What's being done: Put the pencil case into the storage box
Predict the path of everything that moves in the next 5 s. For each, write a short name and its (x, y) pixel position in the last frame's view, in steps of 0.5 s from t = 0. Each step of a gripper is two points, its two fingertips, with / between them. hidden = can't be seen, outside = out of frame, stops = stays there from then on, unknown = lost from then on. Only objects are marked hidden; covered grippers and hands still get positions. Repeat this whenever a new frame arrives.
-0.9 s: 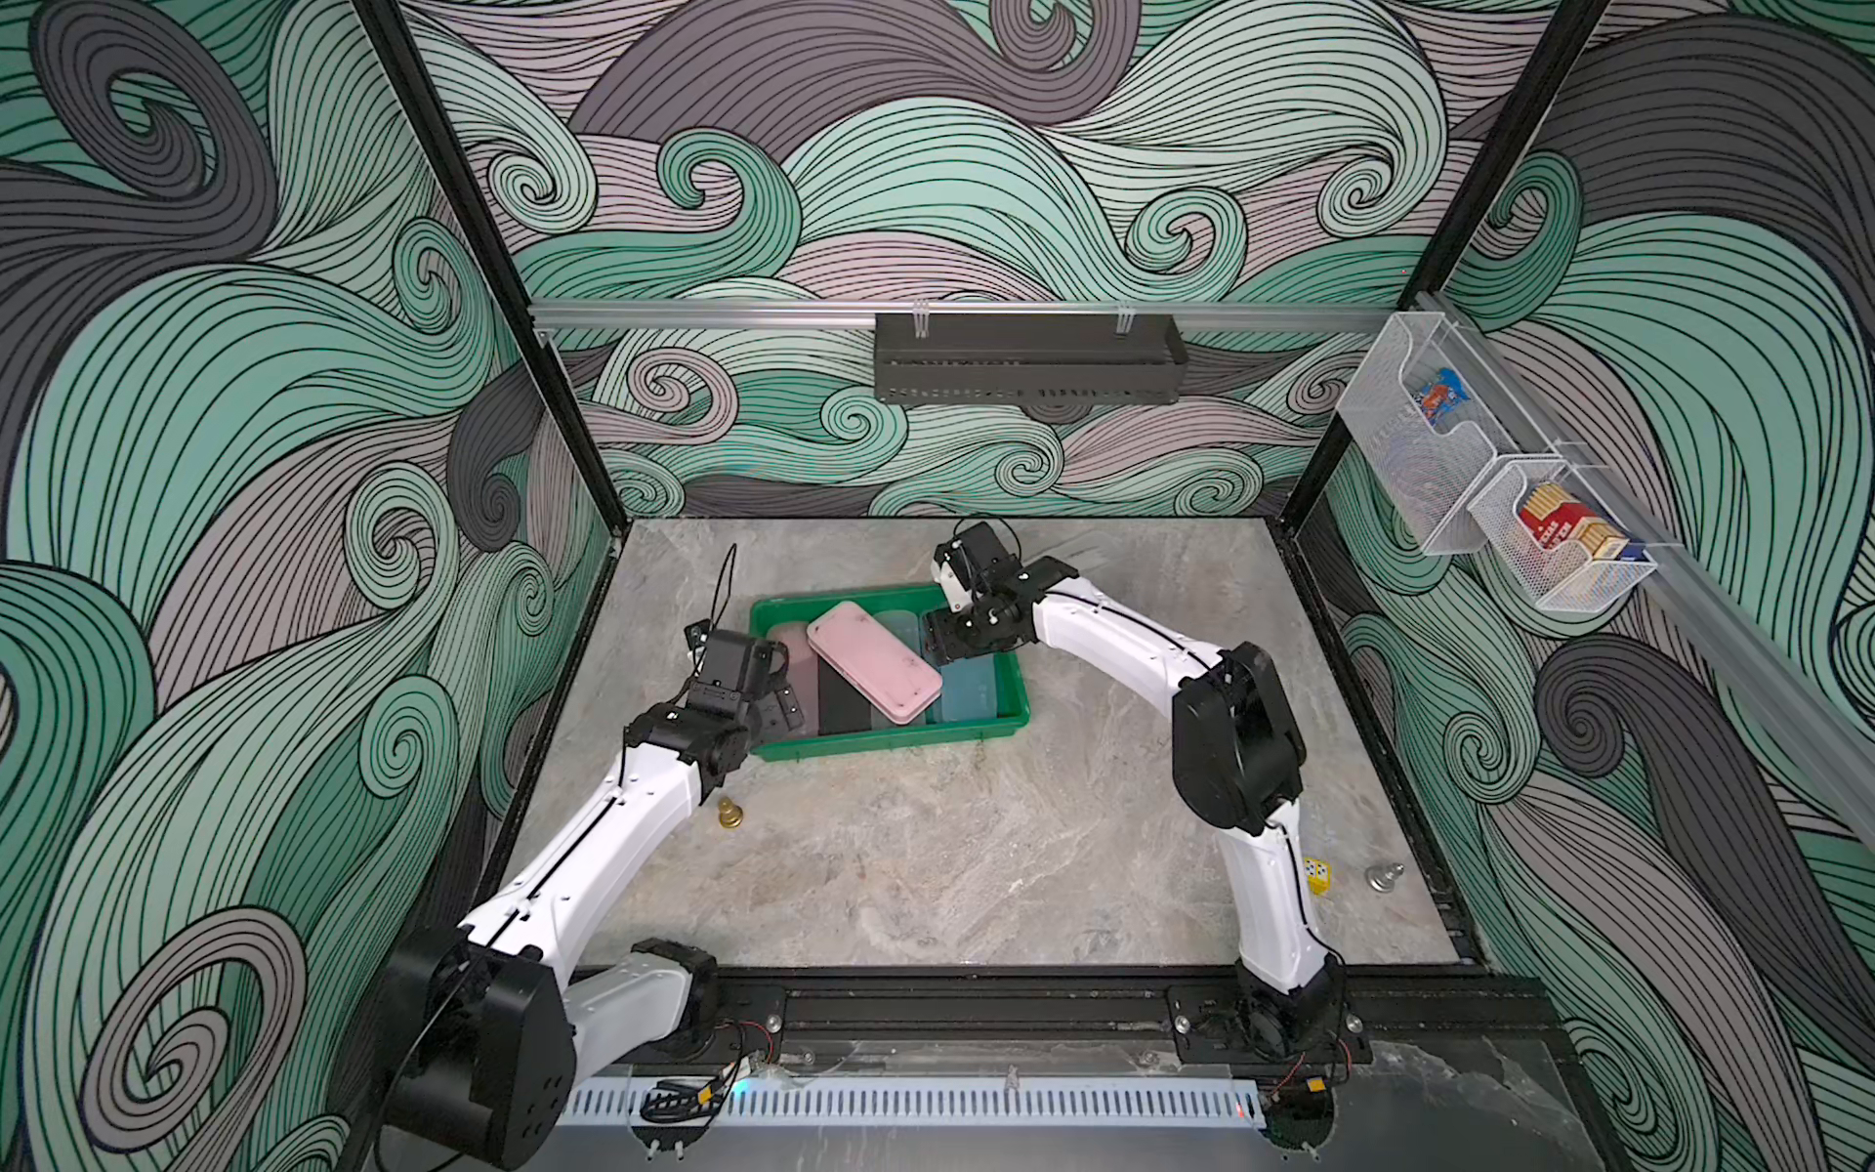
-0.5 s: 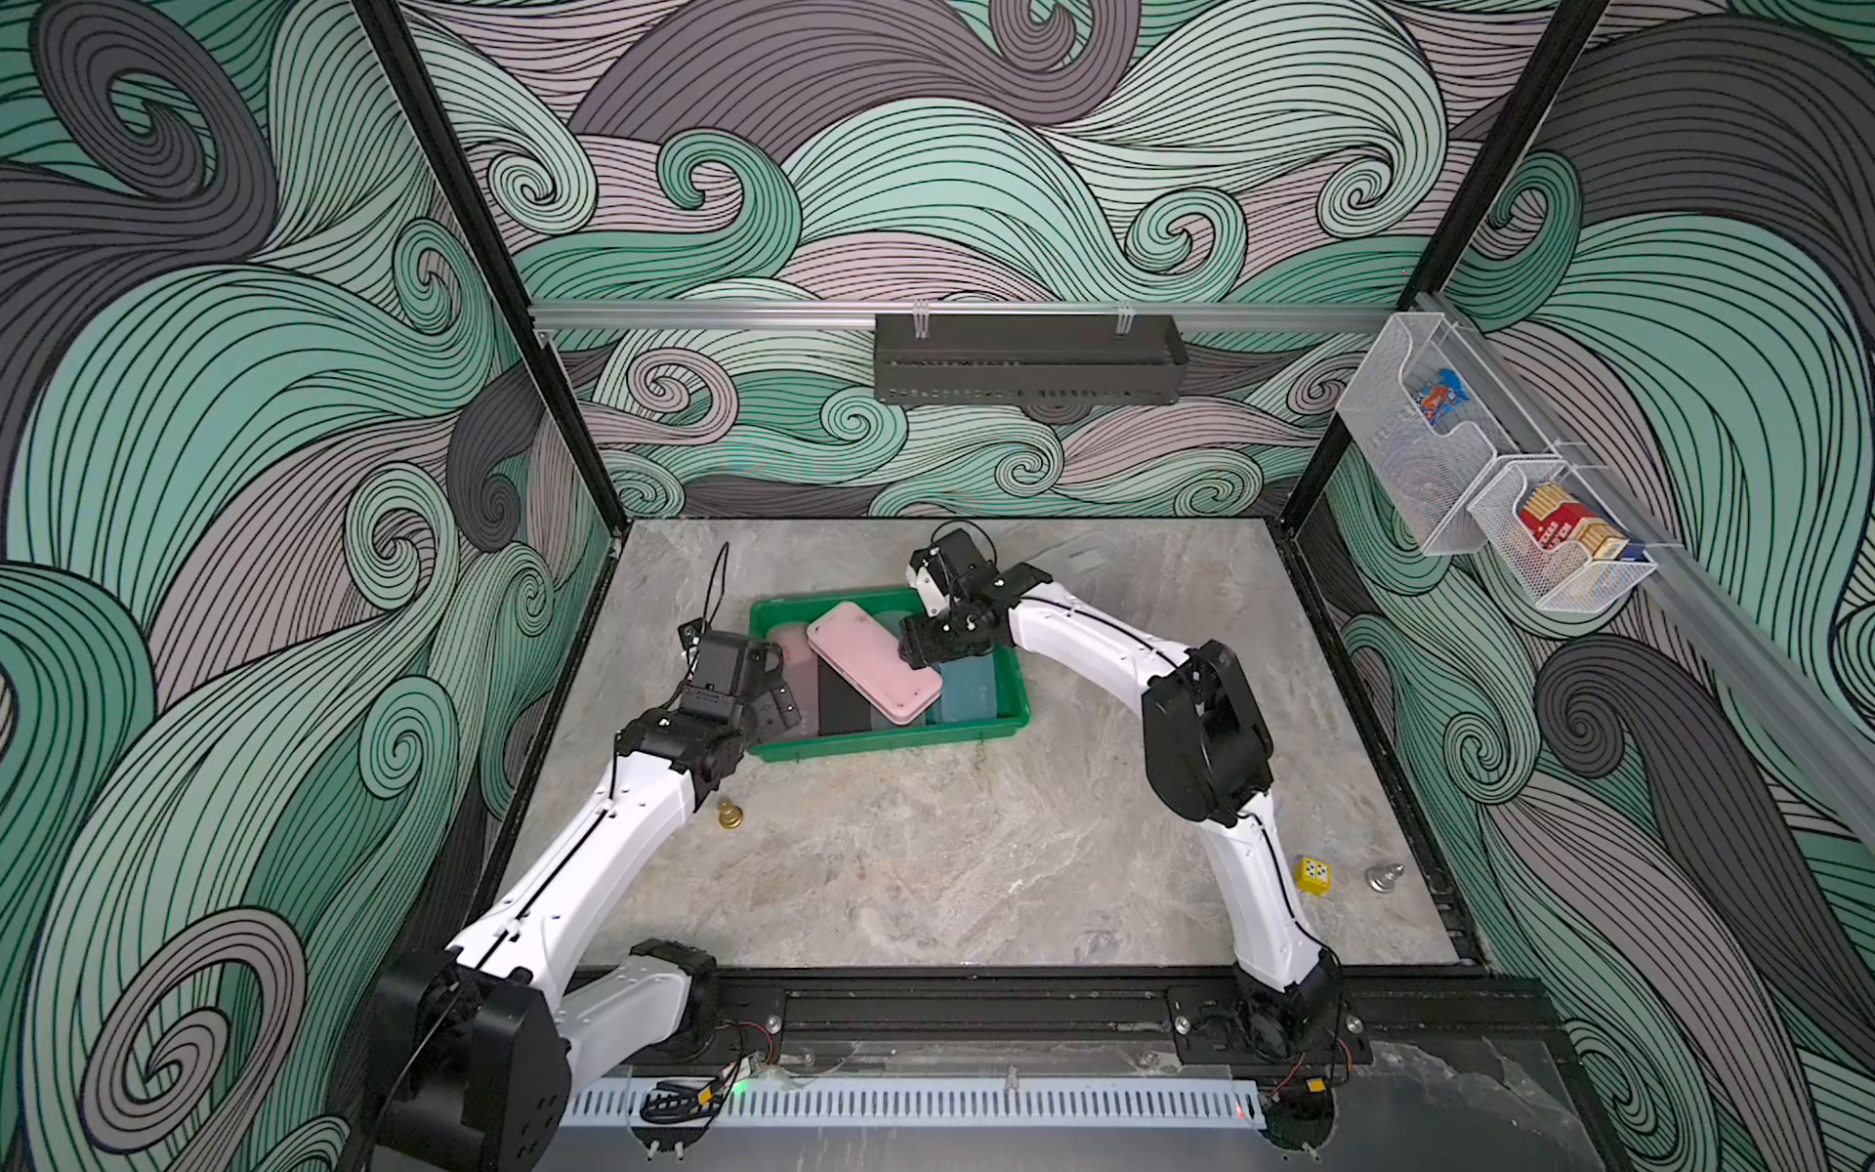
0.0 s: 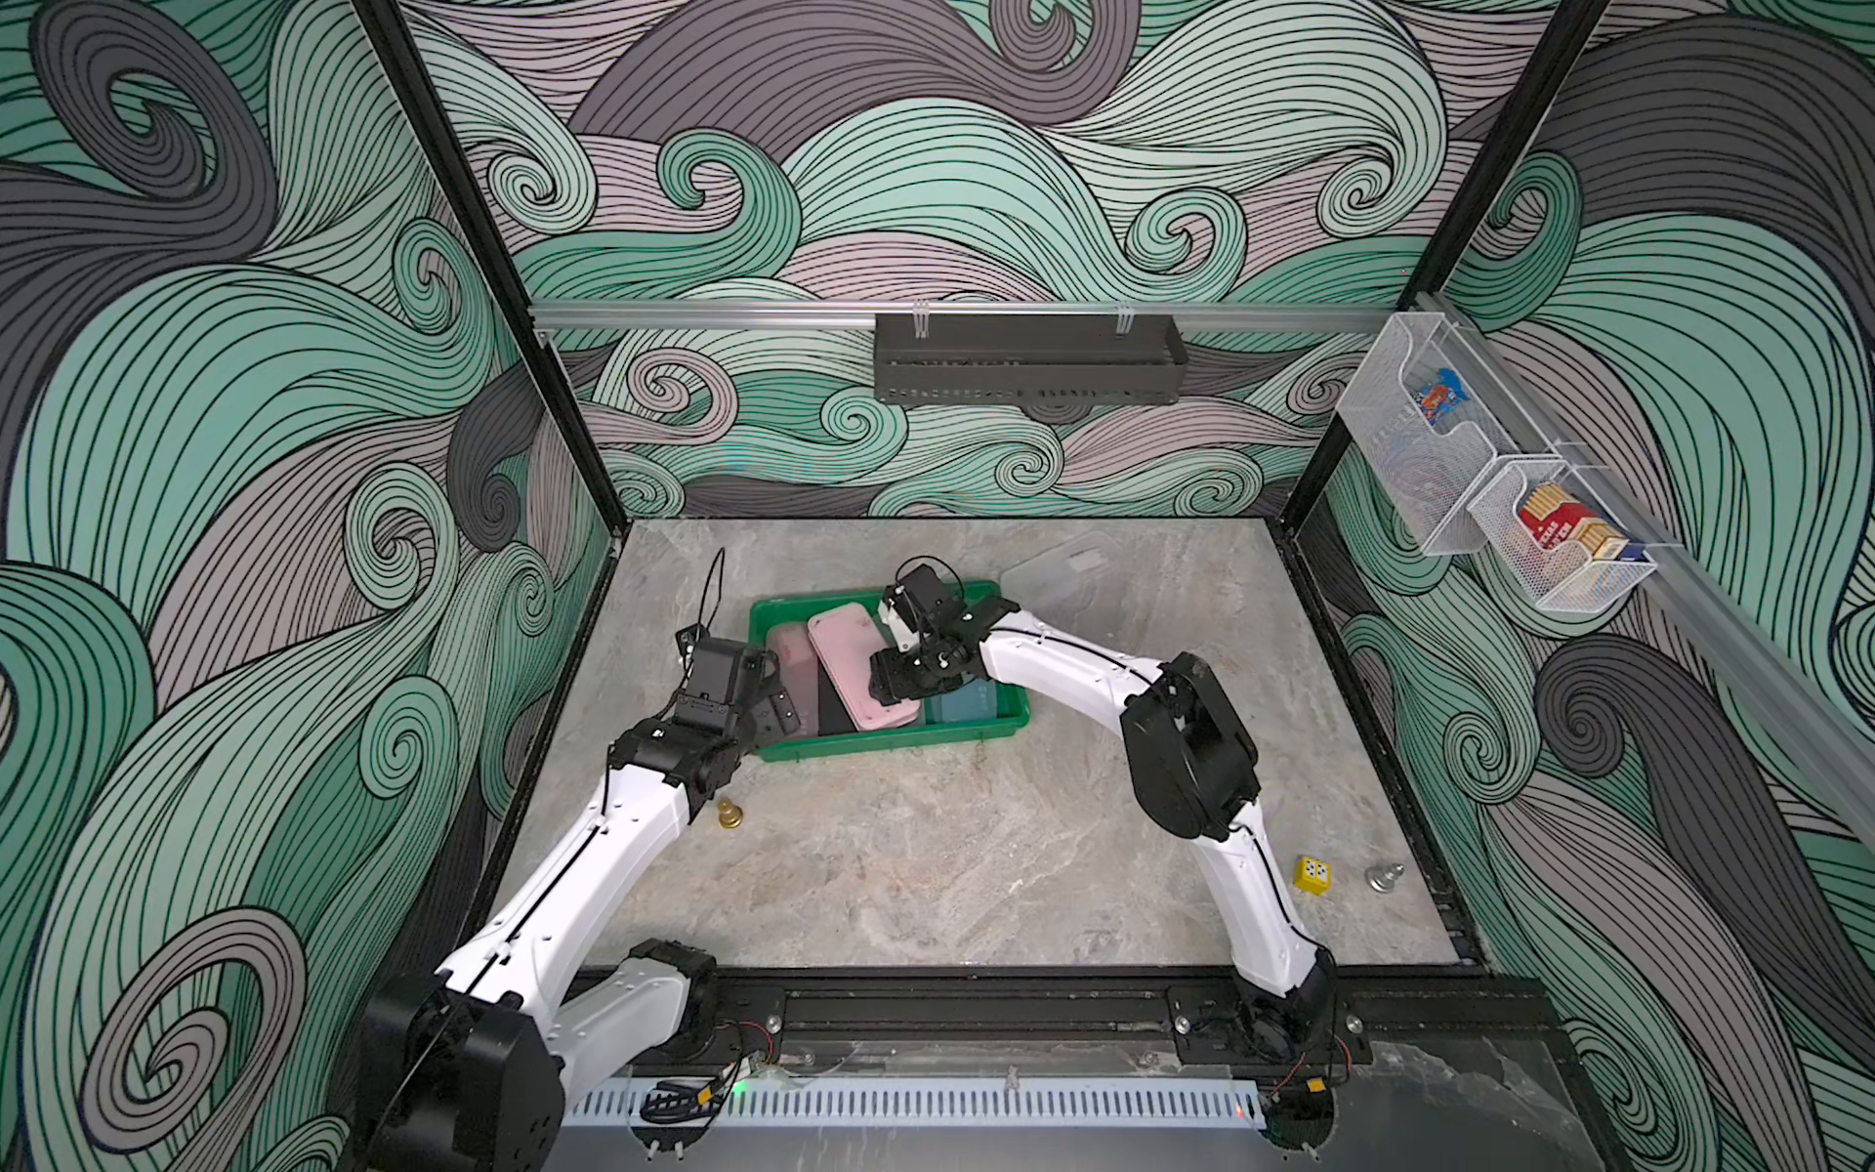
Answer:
robot's left gripper: (710, 729)/(777, 700) (709, 733)/(776, 703) (711, 734)/(778, 705) (712, 740)/(778, 711) (712, 743)/(779, 714) (712, 745)/(779, 717) (713, 748)/(780, 720) (713, 748)/(780, 720) (712, 735)/(781, 709) (704, 706)/(778, 699) (711, 685)/(781, 685)
robot's right gripper: (877, 691)/(907, 685) (863, 704)/(899, 698) (966, 648)/(997, 647) (957, 661)/(986, 656) (933, 664)/(961, 658) (954, 668)/(1001, 658) (946, 668)/(988, 658) (932, 669)/(972, 659) (1011, 646)/(1078, 635) (1159, 706)/(1230, 714) (1151, 663)/(1221, 662)

